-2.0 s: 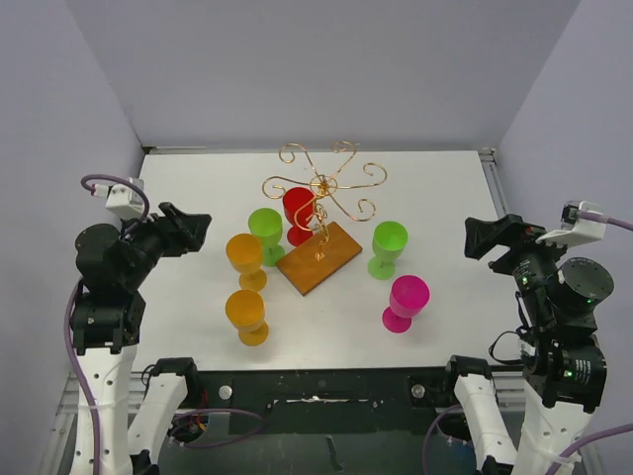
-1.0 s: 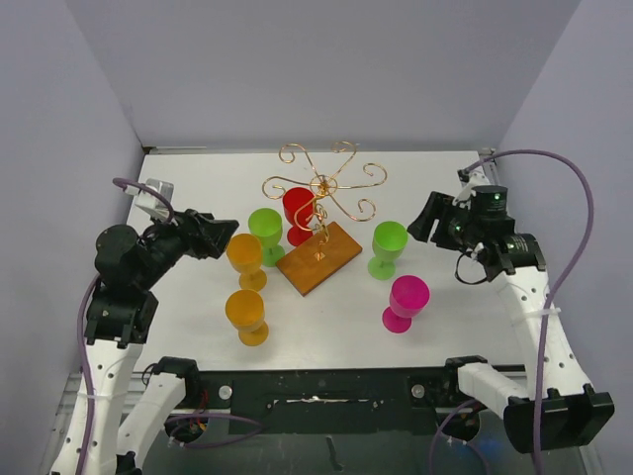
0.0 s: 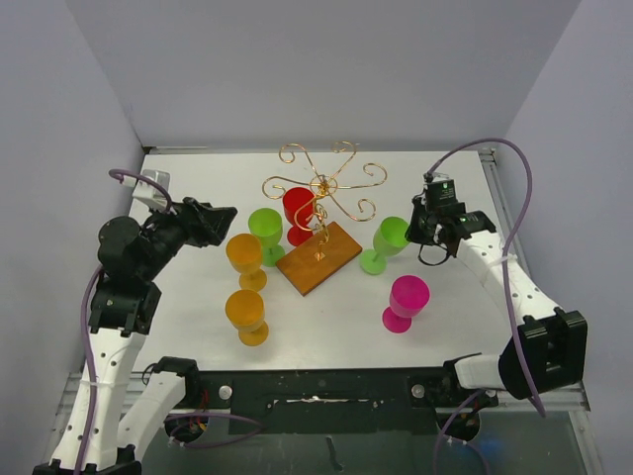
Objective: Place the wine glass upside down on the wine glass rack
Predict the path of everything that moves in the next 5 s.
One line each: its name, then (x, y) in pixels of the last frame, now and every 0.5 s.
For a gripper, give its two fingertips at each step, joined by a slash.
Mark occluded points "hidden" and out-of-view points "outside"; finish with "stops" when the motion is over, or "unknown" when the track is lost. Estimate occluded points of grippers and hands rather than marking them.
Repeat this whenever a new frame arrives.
green wine glass: (387, 242) (399, 189) (412, 135) (344, 127) (319, 135) (309, 138) (301, 141) (295, 147) (233, 132) (233, 169) (252, 171)
robot's left gripper: (212, 203)/(233, 207) (221, 193)/(240, 202) (231, 146)/(241, 153) (302, 149)/(304, 142) (287, 131)/(286, 122) (282, 121)/(280, 116) (280, 119)/(280, 117) (275, 118)/(275, 118) (212, 103)/(212, 103) (223, 145)/(223, 145) (247, 153)/(247, 153)
robot's right gripper: (409, 235)/(409, 235) (453, 194)/(453, 194) (461, 142)/(461, 142) (386, 127)/(386, 127) (358, 135)/(358, 135) (348, 139)/(348, 139) (341, 147)/(341, 147) (330, 168)/(342, 161) (365, 182)/(382, 174) (377, 182)/(398, 175) (377, 186)/(399, 178)

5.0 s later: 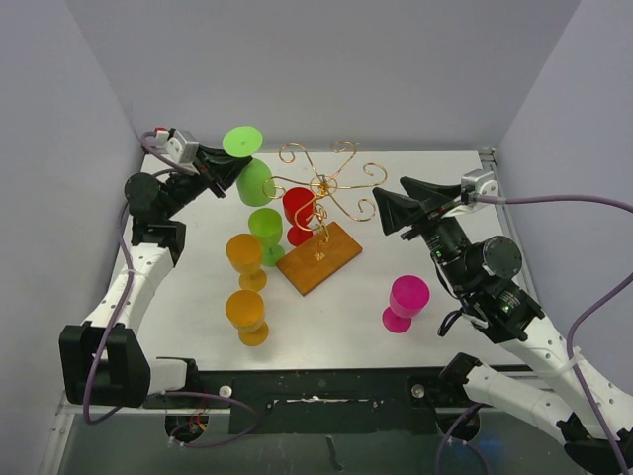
green wine glass: (252, 171) (269, 182) (282, 184) (291, 184) (293, 181) (290, 177) (289, 175) (291, 177) (286, 183) stops
robot's left gripper: (249, 154)/(249, 154) (271, 166)/(271, 166) (285, 171)/(285, 171) (295, 169)/(295, 169) (298, 165)/(298, 165) (294, 159)/(294, 159) (288, 154)/(288, 154) (283, 163)/(283, 163) (272, 165)/(280, 170) (238, 166)/(251, 169) (211, 198)/(233, 198)
robot's right gripper: (377, 186)/(399, 178) (377, 186)/(399, 178) (376, 186)/(398, 178) (376, 186)/(398, 178) (376, 186)/(397, 178) (375, 188)/(397, 180) (377, 188)/(398, 180) (377, 193)/(399, 185) (375, 203)/(396, 196) (373, 223)/(393, 218) (369, 242)/(390, 242)

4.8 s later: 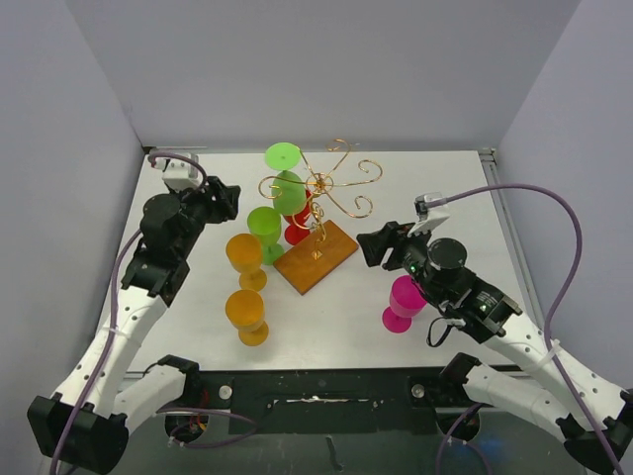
pink wine glass: (405, 302) (405, 302) (410, 286) (416, 267) (423, 247) (421, 174) (402, 117) (379, 117) (356, 118) (341, 116) (336, 117)
robot's left gripper: (216, 186)/(236, 186) (214, 204)/(237, 206) (216, 201)/(238, 206) (217, 201)/(239, 206) (222, 176)/(244, 184) (251, 133)/(262, 139) (310, 126)/(316, 129) (317, 113)/(321, 109) (309, 96)/(309, 90) (305, 81)/(305, 78) (308, 78)/(308, 78)
robot's right gripper: (361, 234)/(380, 231) (387, 258)/(409, 259) (380, 293)/(394, 293) (388, 291)/(388, 291) (415, 246)/(415, 246) (445, 163)/(445, 163) (404, 139)/(404, 139) (372, 150)/(372, 150) (361, 155)/(361, 155) (354, 157)/(354, 157) (351, 159)/(351, 159)

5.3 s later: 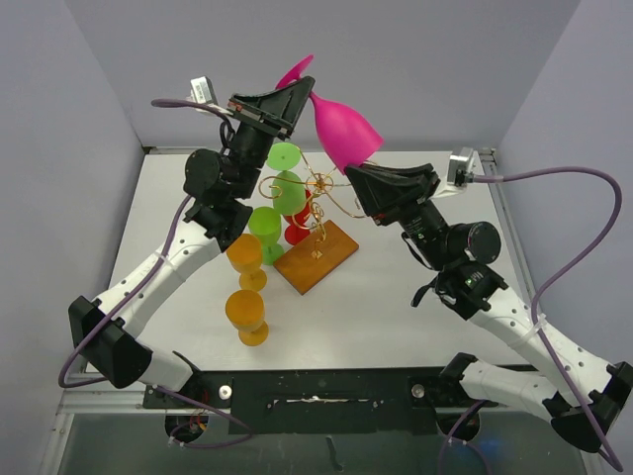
pink wine glass: (333, 118) (329, 134) (322, 157) (321, 172) (320, 178) (319, 185) (316, 188) (321, 182) (348, 161) (404, 142) (416, 156)
robot's left gripper: (308, 76)/(308, 76) (306, 88)/(306, 88) (318, 117)/(318, 117) (323, 135)/(323, 135) (324, 141)/(324, 141) (317, 145)/(317, 145) (317, 151)/(317, 153) (307, 151)/(308, 156) (294, 141)/(299, 151) (256, 139)/(273, 143) (179, 155)/(197, 149)
robot's right gripper: (347, 165)/(349, 163) (358, 187)/(377, 174) (336, 162)/(357, 145) (313, 166)/(330, 154) (309, 160)/(321, 153) (303, 163)/(311, 155) (303, 168)/(309, 161) (313, 160)/(317, 156) (336, 145)/(339, 142) (411, 113)/(415, 112) (428, 135)/(432, 134)

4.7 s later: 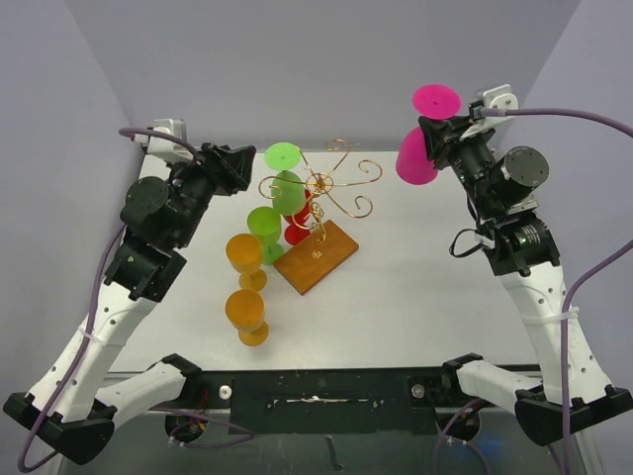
pink wine glass: (423, 140) (413, 163) (400, 180) (392, 183) (395, 183) (389, 186) (390, 183) (392, 179) (393, 167) (382, 160) (362, 163)
robot's left gripper: (230, 146)/(250, 145) (190, 161)/(208, 157) (254, 142)/(265, 143) (335, 136)/(344, 135) (368, 145)/(376, 142) (372, 147)/(378, 143) (376, 148)/(377, 147) (378, 146)/(378, 146) (379, 137)/(379, 137) (371, 131)/(371, 131) (358, 132)/(358, 132)
robot's right gripper: (424, 115)/(429, 114) (414, 147)/(416, 145) (394, 161)/(396, 159) (387, 166)/(389, 164) (390, 164)/(392, 162) (383, 168)/(386, 166) (384, 167)/(386, 164) (385, 165)/(389, 162) (395, 180)/(420, 168) (410, 199)/(436, 190) (410, 208)/(434, 202)

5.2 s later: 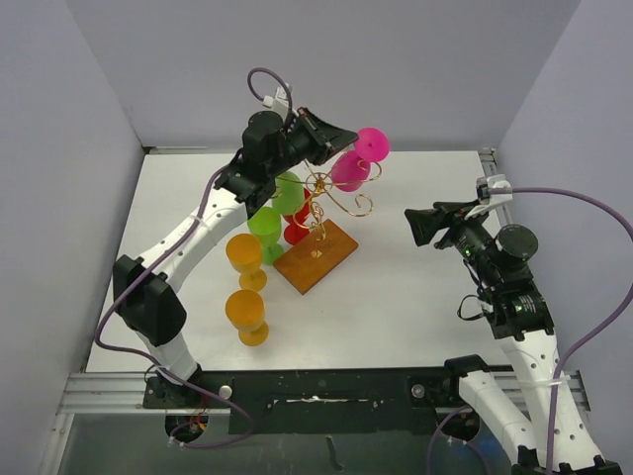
pink wine glass: (357, 162) (353, 171) (353, 177) (359, 182) (354, 179) (367, 188) stops
robot's left gripper: (355, 134)/(355, 134) (348, 144)/(348, 144) (351, 155)/(351, 155) (358, 157)/(358, 157) (357, 147)/(357, 147) (347, 146)/(351, 144) (331, 134)/(340, 132) (236, 149)/(251, 146) (210, 241)/(226, 237) (206, 250)/(222, 244) (208, 245)/(223, 239)
robot's right gripper: (409, 208)/(433, 202) (410, 208)/(433, 203) (409, 208)/(433, 204) (410, 210)/(434, 206) (411, 211)/(434, 207) (407, 214)/(430, 211) (389, 233)/(408, 235) (341, 282)/(358, 281) (307, 307)/(320, 307) (292, 295)/(300, 295) (293, 288)/(301, 289)

